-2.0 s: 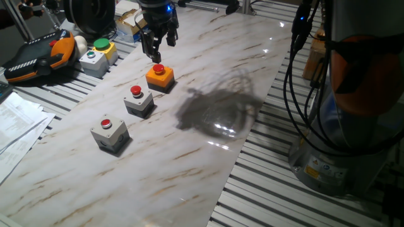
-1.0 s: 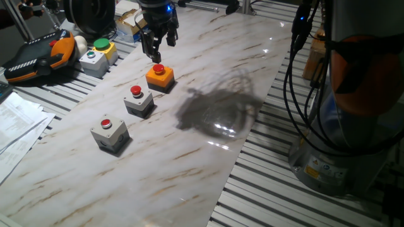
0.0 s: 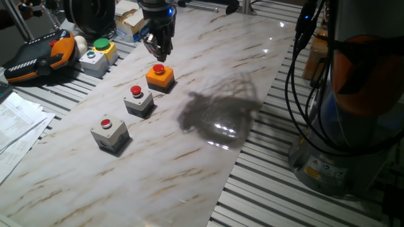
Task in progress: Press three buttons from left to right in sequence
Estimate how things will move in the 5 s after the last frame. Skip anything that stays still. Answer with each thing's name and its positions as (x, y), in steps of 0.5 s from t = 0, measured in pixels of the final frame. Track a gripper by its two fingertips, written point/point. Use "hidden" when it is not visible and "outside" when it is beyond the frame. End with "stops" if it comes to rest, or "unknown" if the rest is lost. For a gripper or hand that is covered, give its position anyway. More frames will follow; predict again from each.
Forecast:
black robot gripper: (162, 60)/(168, 53) (163, 61)/(167, 55) (162, 64)/(167, 57) (161, 63)/(165, 56) (157, 59)/(162, 54) (157, 59)/(162, 53) (157, 59)/(161, 53) (157, 59)/(161, 54) (157, 59)/(161, 54) (155, 62)/(159, 55) (155, 63)/(159, 57)

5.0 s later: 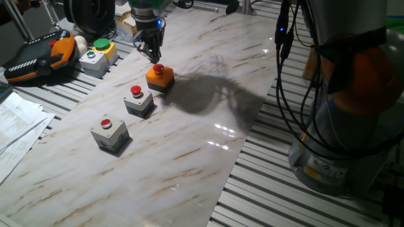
black robot gripper: (155, 63)/(159, 57) (155, 66)/(160, 60) (157, 67)/(161, 61) (158, 68)/(162, 63) (158, 69)/(162, 63) (157, 68)/(160, 62) (149, 69)/(153, 63) (141, 74)/(145, 69) (137, 81)/(141, 75) (136, 86)/(140, 79) (135, 90)/(140, 83)

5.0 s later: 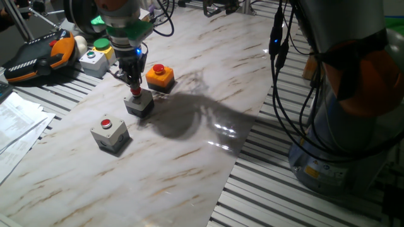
black robot gripper: (135, 90)/(140, 83) (135, 92)/(140, 85) (135, 92)/(140, 85) (134, 88)/(139, 82) (134, 83)/(138, 77) (133, 83)/(138, 77) (133, 83)/(138, 78) (132, 84)/(137, 78) (120, 94)/(127, 87) (109, 104)/(116, 97) (100, 113)/(112, 102)

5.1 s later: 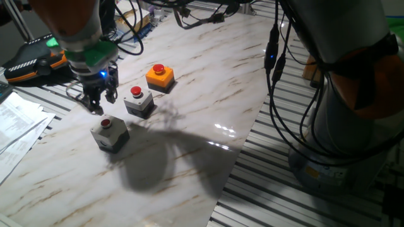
black robot gripper: (100, 114)/(112, 102) (100, 119)/(116, 104) (102, 121)/(118, 105) (103, 121)/(118, 106) (103, 122)/(119, 106) (104, 123)/(120, 107) (105, 125)/(121, 108) (105, 125)/(121, 109) (106, 120)/(120, 106) (108, 113)/(119, 103) (110, 105)/(118, 98)

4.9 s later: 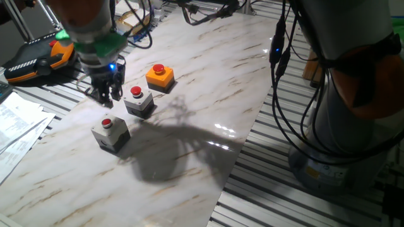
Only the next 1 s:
black robot gripper: (109, 107)/(117, 100) (115, 94)/(119, 90) (122, 81)/(127, 77)

